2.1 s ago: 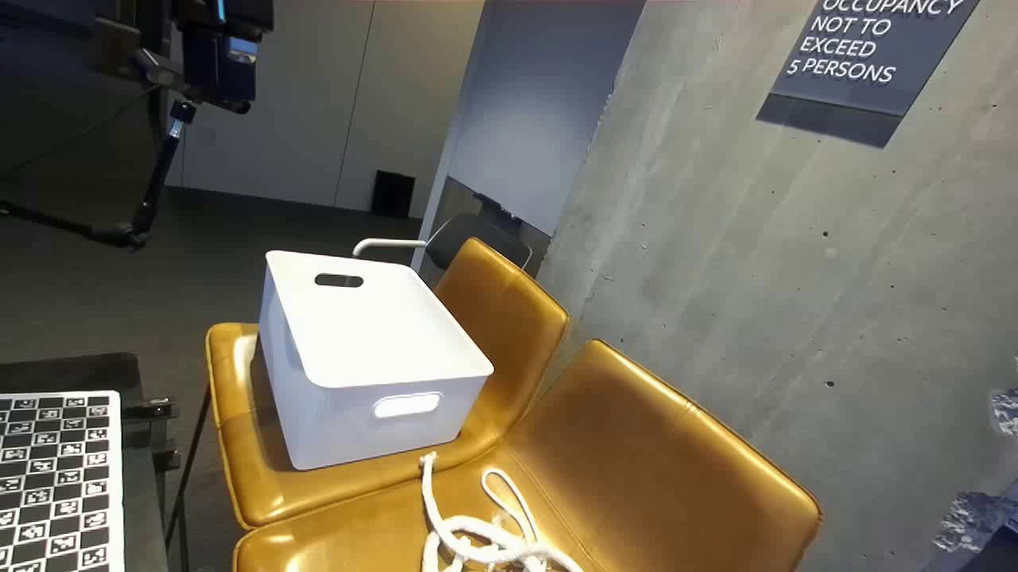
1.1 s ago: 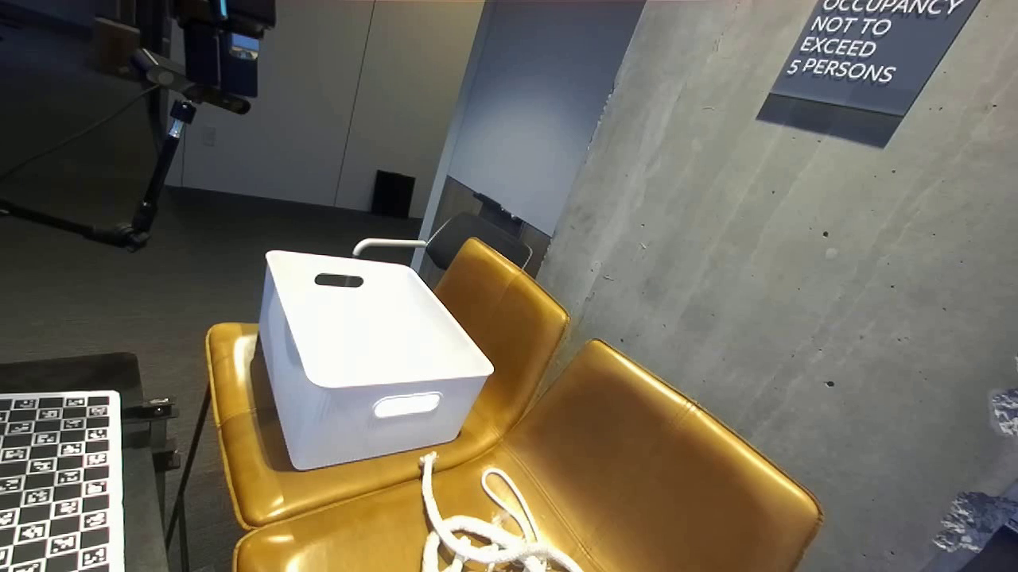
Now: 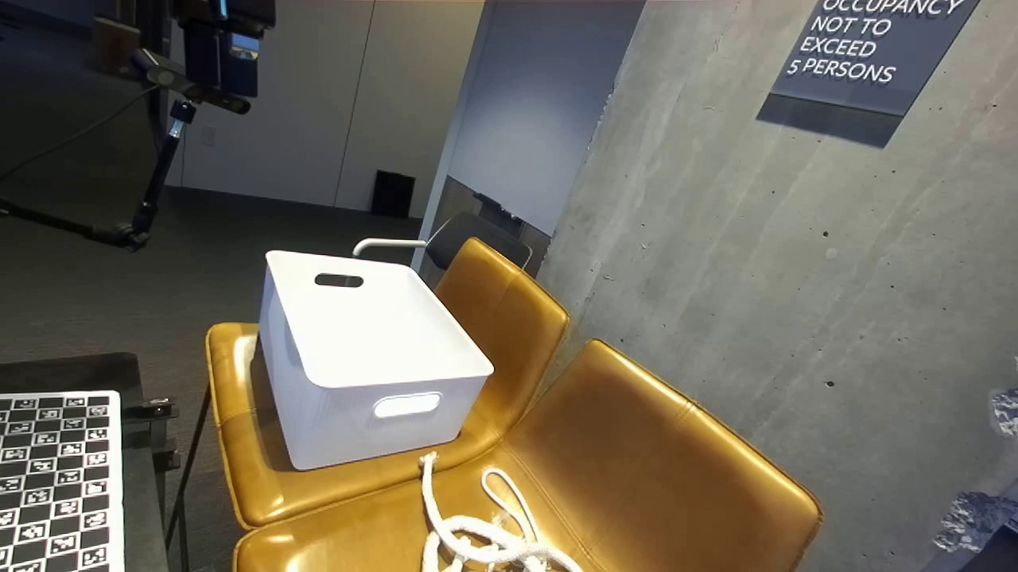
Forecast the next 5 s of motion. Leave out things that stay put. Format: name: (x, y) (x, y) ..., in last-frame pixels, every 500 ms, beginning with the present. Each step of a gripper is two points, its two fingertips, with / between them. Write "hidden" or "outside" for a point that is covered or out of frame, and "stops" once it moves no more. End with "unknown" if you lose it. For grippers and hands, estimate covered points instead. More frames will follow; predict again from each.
white rope with frayed ends: (484, 537) (484, 537) (484, 537) (484, 537) (484, 537) (484, 537) (484, 537) (484, 538) (499, 515) (510, 430) (499, 293)
gripper: (240, 92)/(205, 84) (335, 151)/(295, 135) (485, 262)/(448, 235) (503, 357)/(486, 318) (497, 463)/(496, 414) (489, 554)/(493, 498) outside/(492, 534) outside/(491, 569) (493, 527)/(493, 522) (517, 386)/(515, 384) (512, 215)/(510, 213)

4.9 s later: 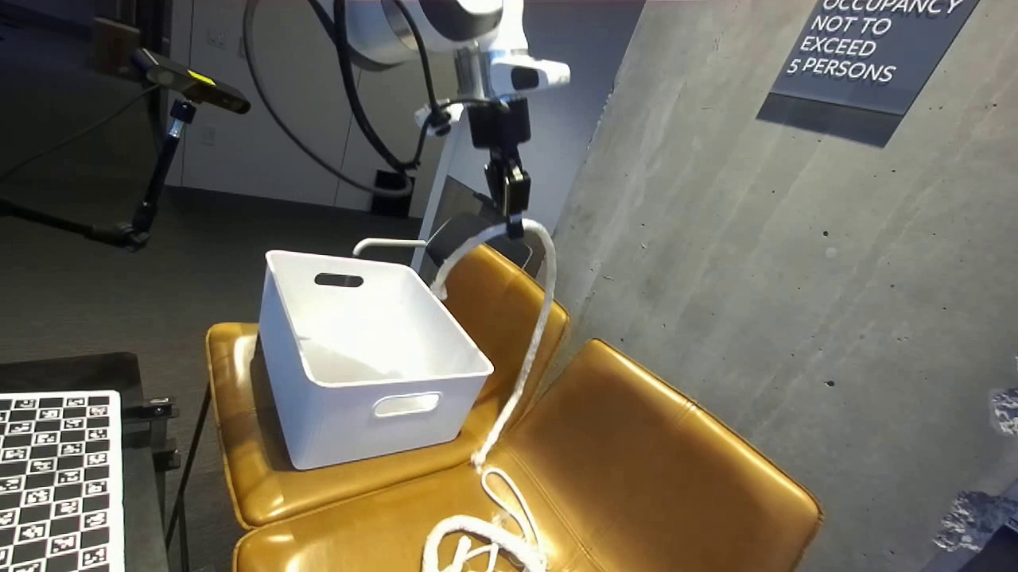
white rope with frayed ends: (506, 316) (443, 168) (354, 97) (336, 111) (394, 193) (361, 299) (347, 362) stops
gripper: (517, 237)/(515, 235) (454, 91)/(452, 90) outside outside (409, 81)/(407, 81) (421, 120)/(415, 118) (445, 218)/(435, 212) (479, 417)/(471, 383) (463, 526)/(462, 476) (475, 500)/(469, 457) (460, 507)/(451, 466)

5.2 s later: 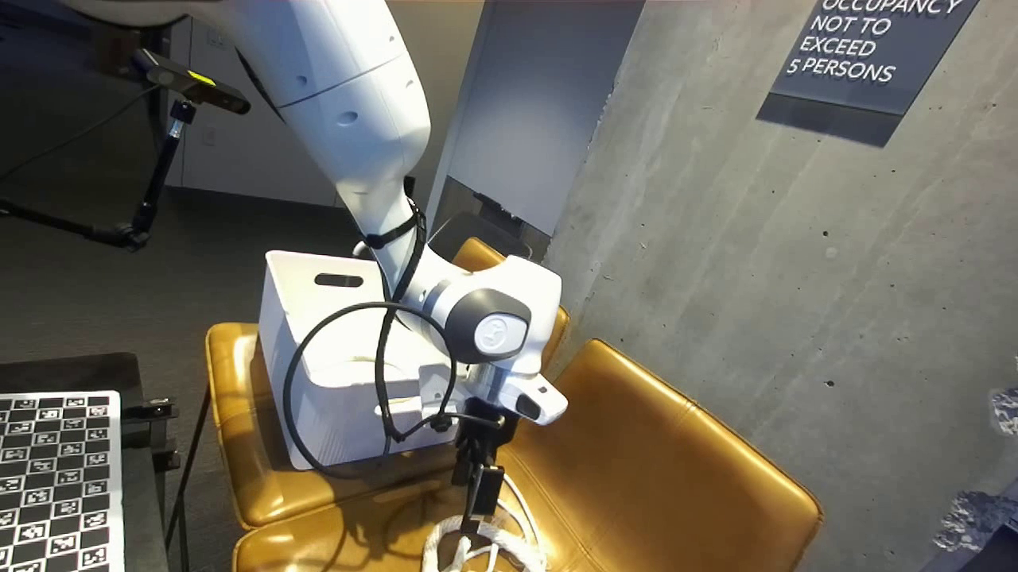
thick white braided rope: (482, 553) (482, 553) (482, 553) (479, 553) (477, 552) (478, 550) (479, 548) (478, 545) (474, 531) (475, 525) (476, 523)
gripper: (468, 530)/(458, 487) (464, 558)/(452, 513) (462, 552)/(450, 508) (443, 544)/(434, 507) (442, 547)/(439, 527) (448, 536)/(448, 536) (462, 525)/(462, 521) (455, 544)/(451, 516) (455, 533)/(449, 495) (466, 508)/(458, 473) (471, 497)/(463, 463)

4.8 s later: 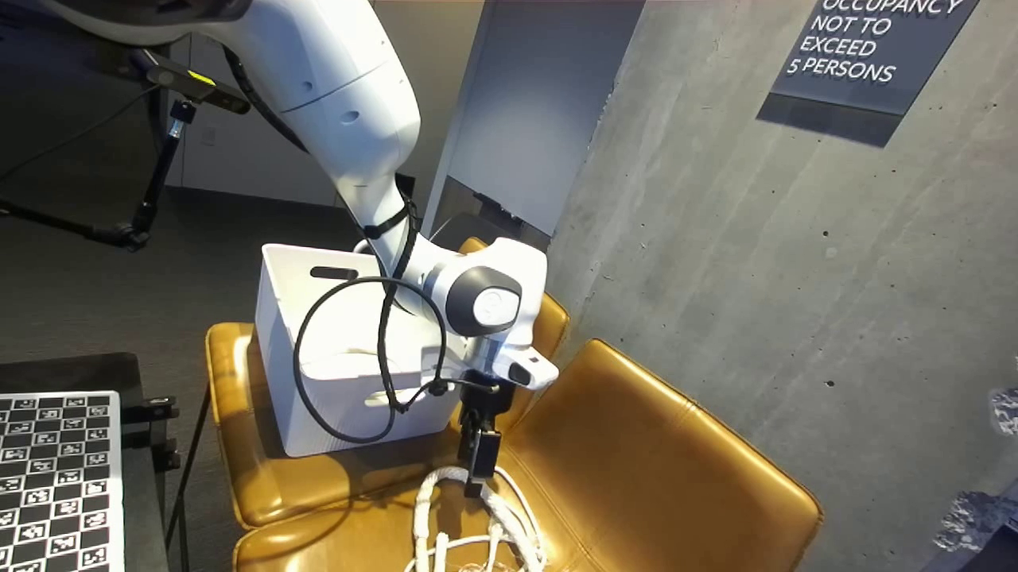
thick white braided rope: (476, 523) (476, 523) (476, 523) (476, 523) (476, 530) (484, 503) (494, 471) (500, 434) (458, 310) (416, 186) (379, 162)
thin white cord: (469, 558) (469, 558) (469, 558) (469, 558) (469, 558) (471, 557) (472, 557) (474, 556) (480, 550) (485, 544) (485, 543)
gripper: (473, 495)/(464, 461) (465, 505)/(458, 471) (471, 493)/(464, 460) (468, 496)/(461, 465) (464, 494)/(462, 481) (462, 495)/(462, 491) (480, 477)/(480, 473) (509, 351)/(507, 348) (484, 205)/(482, 204) (413, 71)/(411, 71) (355, 3)/(353, 3)

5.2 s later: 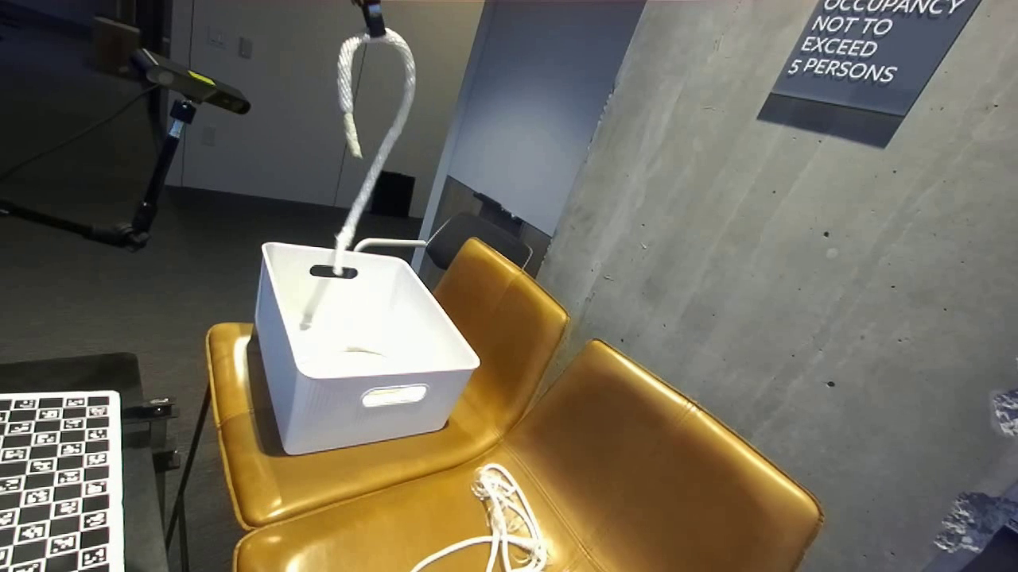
thick white braided rope: (364, 156) (394, 220) (389, 239) (379, 292) (369, 350) (369, 350) (369, 350) hidden hidden hidden hidden
gripper: (382, 37)/(381, 37) (409, 118)/(408, 117) (403, 143)/(402, 142) (399, 158)/(391, 154) (434, 223)/(421, 213) (489, 370)/(477, 340) (466, 515)/(461, 466) outside/(448, 542) outside outside outside

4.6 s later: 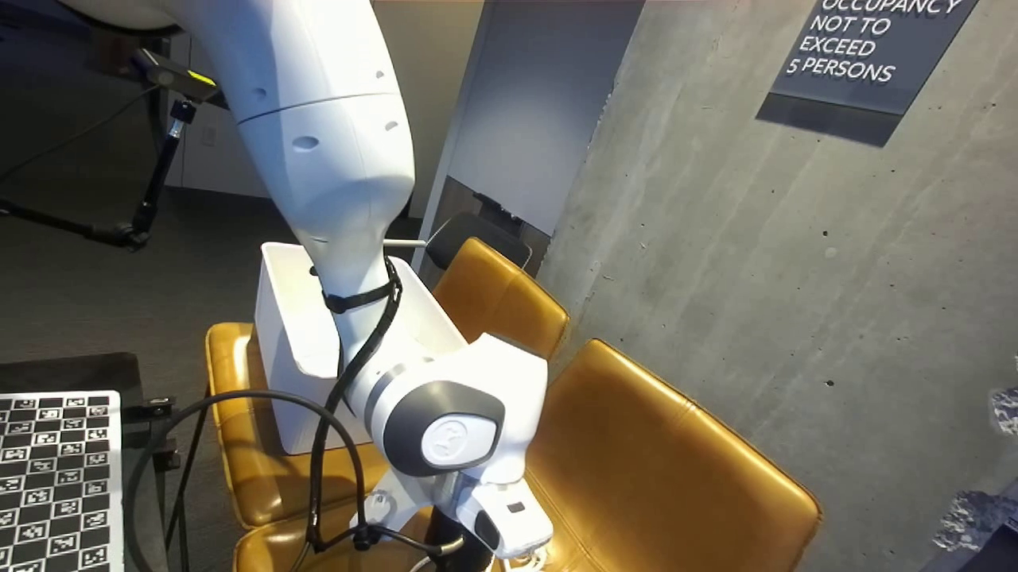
thin white cord: (485, 543) (485, 544) (485, 545) (489, 527) (493, 456) (480, 315) (425, 329) (370, 342) (355, 358) stops
gripper: outside outside outside outside (508, 412)/(508, 409) (506, 237)/(506, 236) (446, 125)/(445, 124) (421, 161)/(418, 158) (441, 233)/(435, 221) (501, 374)/(491, 343) (526, 488)/(515, 444)

